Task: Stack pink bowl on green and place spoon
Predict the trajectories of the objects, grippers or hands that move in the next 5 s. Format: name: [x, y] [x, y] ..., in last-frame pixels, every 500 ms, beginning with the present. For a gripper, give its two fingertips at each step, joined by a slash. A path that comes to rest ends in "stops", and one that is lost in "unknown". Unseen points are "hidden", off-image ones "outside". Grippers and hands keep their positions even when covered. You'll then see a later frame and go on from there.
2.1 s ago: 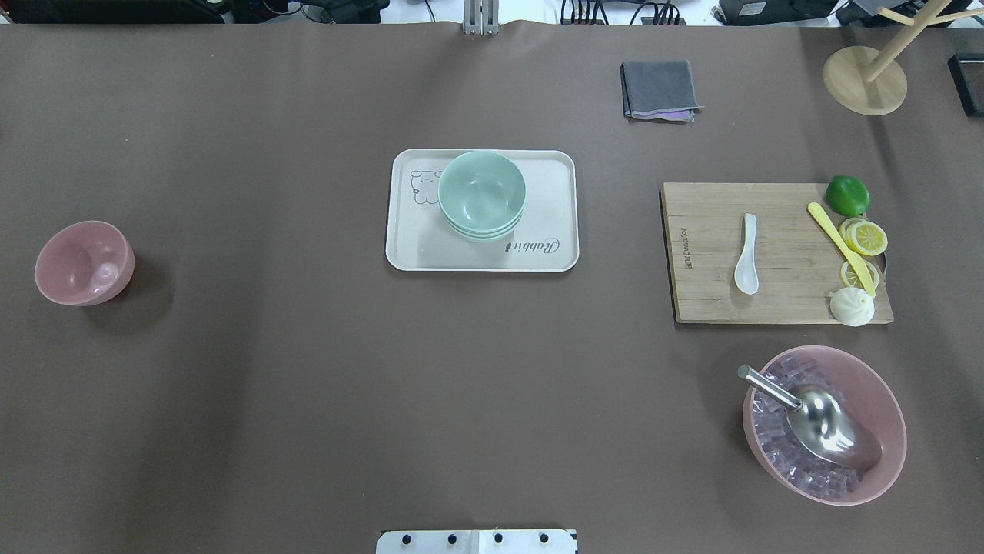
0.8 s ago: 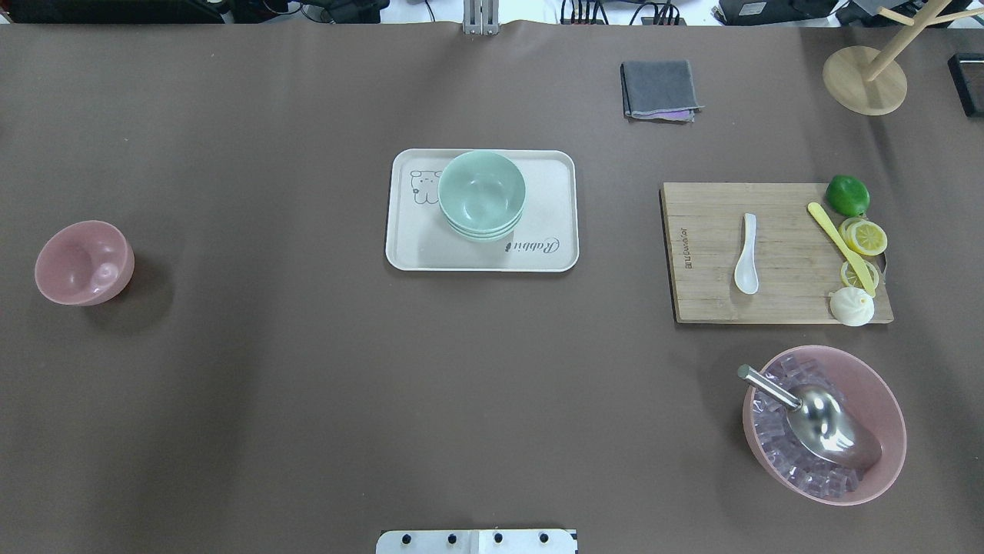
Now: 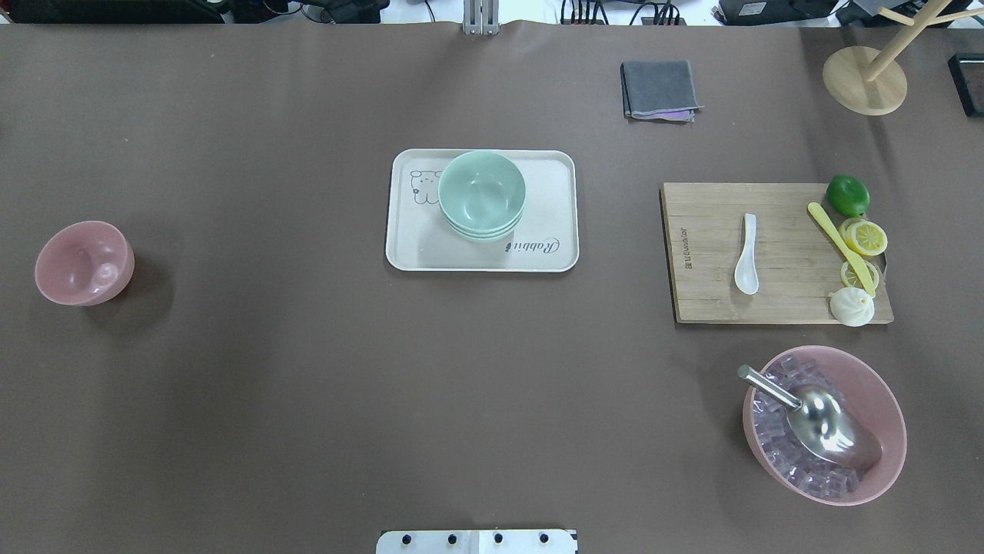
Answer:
small pink bowl: [85, 263] [85, 263] [85, 263] [85, 263] [85, 263] [85, 263] [97, 255] [154, 234] [271, 209] [387, 185] [476, 167]
robot's left gripper: outside outside outside outside/[15, 223] [9, 233]/[54, 244] [40, 244]/[63, 250] [62, 245]/[64, 246] [100, 215]/[102, 215] [229, 176]/[231, 176] [386, 181]/[388, 181] [431, 168]/[433, 168]
robot's right gripper: outside outside [950, 199]/outside [909, 210]/[970, 195] stops

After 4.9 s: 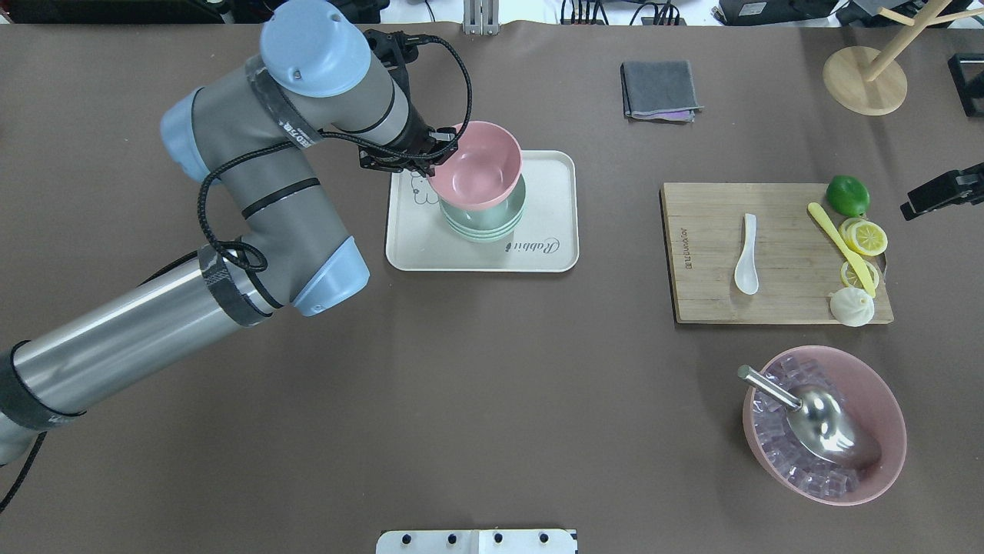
small pink bowl: [475, 166] [479, 170] [483, 184] stops
robot's left gripper: [427, 169]/[429, 169] [434, 173]/[436, 172] [438, 186]/[440, 186] [439, 194]/[442, 194] [439, 194]/[441, 193] [437, 188]/[439, 188] [436, 187]/[439, 187] [418, 187]/[455, 182] [317, 170]/[376, 172] [70, 134]/[130, 155] outside
robot's right gripper: [907, 212]/[969, 197] [907, 212]/[969, 197] [907, 212]/[969, 197] [907, 212]/[969, 197] [907, 212]/[969, 197] [907, 212]/[969, 197] [907, 212]/[969, 197] [907, 211]/[968, 196] [894, 207]/[956, 196] [826, 206]/[891, 203] [764, 216]/[827, 217]

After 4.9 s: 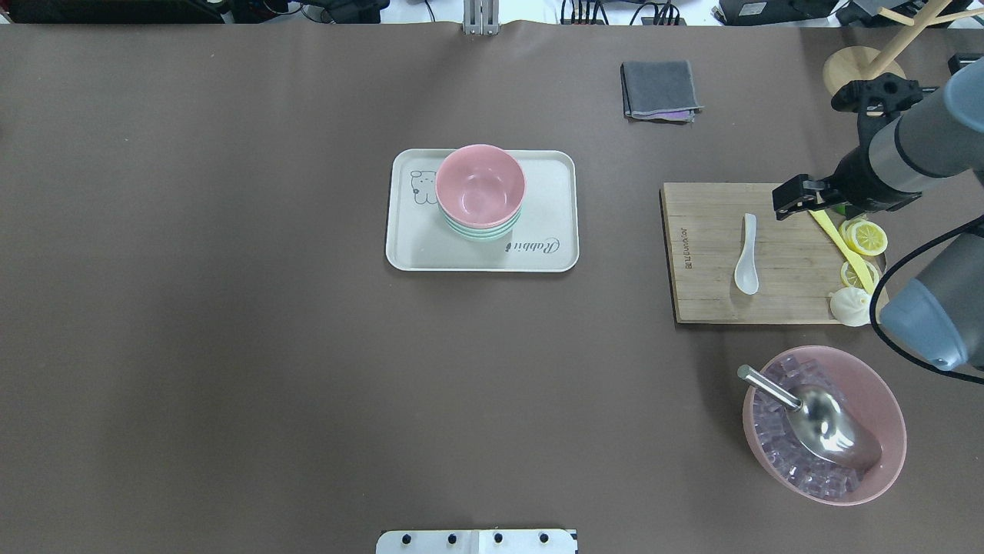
white ceramic spoon: [747, 257] [747, 257] [747, 257] [747, 257] [747, 257] [747, 257] [747, 257] [747, 257] [745, 255] [730, 245] [641, 214]
robot's right gripper: [779, 213]/[843, 212] [720, 220]/[780, 224] [712, 224]/[768, 228] [721, 224]/[771, 231] [735, 225]/[767, 231] [737, 226]/[768, 231] [736, 225]/[767, 231] [737, 225]/[765, 230] [743, 226]/[754, 228] [728, 212]/[739, 214] [648, 171]/[659, 173]

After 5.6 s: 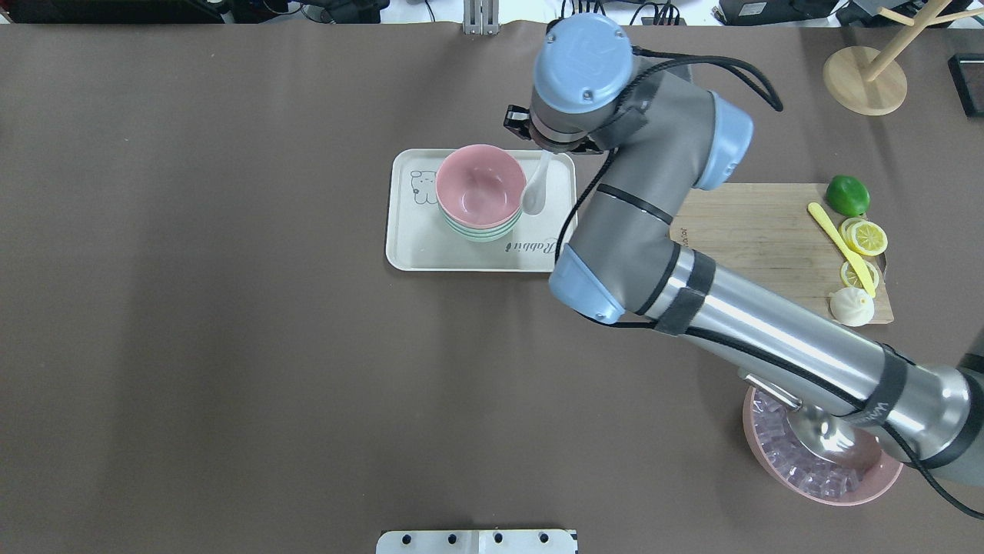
white ceramic spoon: [540, 177] [485, 177] [476, 182] [483, 181] stops
robot's right gripper: [543, 143]/[554, 147] [487, 150]/[498, 154] [488, 157]/[498, 162] [486, 146]/[516, 158] [490, 130]/[544, 148] [587, 112]/[648, 117] [771, 111]/[835, 103] outside outside outside outside

